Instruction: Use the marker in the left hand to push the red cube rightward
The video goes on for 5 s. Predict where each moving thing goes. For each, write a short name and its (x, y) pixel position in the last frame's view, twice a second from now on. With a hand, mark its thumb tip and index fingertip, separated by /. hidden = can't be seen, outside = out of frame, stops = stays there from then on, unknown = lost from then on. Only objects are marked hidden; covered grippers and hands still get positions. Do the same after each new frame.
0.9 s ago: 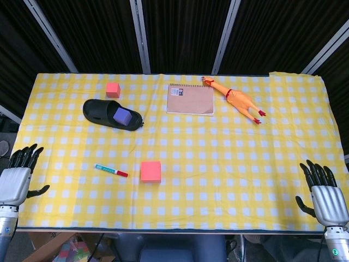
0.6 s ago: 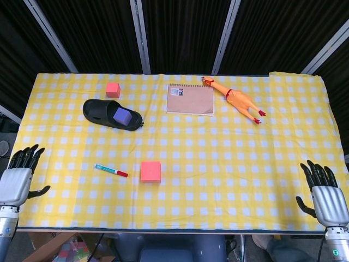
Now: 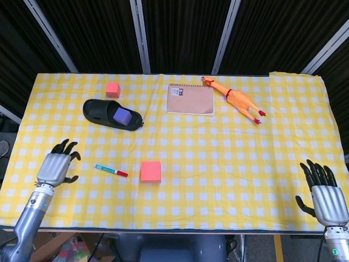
teal marker with red cap: (111, 170) (111, 170) (111, 170) (111, 170) (114, 172) (124, 171) (140, 171) (145, 173) (150, 175) (164, 176) (166, 175)
large red cube: (151, 172) (151, 172) (151, 172) (151, 172) (151, 172) (151, 172) (166, 174) (172, 176) (176, 176) (190, 178) (194, 179)
left robot hand: (77, 177)/(80, 159) (96, 171)/(98, 158) (105, 172)/(106, 165) (105, 171)/(105, 165) (107, 175)/(106, 169) (117, 174)/(116, 168) (134, 173)/(133, 168) (138, 176)/(137, 170) (143, 177)/(143, 171) (156, 178)/(156, 172) (158, 177)/(159, 171)

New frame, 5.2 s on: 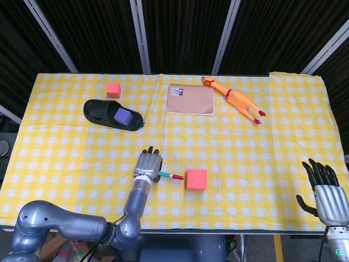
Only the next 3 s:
teal marker with red cap: (167, 175) (176, 176) (190, 177) (196, 181) (189, 177) (146, 163) (108, 159)
large red cube: (196, 180) (202, 180) (215, 183) (221, 186) stops
left robot hand: (159, 176)/(160, 170) (168, 178)/(168, 172) (182, 179)/(183, 172) (188, 182)/(189, 176) (181, 177)/(182, 171) (137, 165)/(138, 159) (101, 162)/(100, 156)

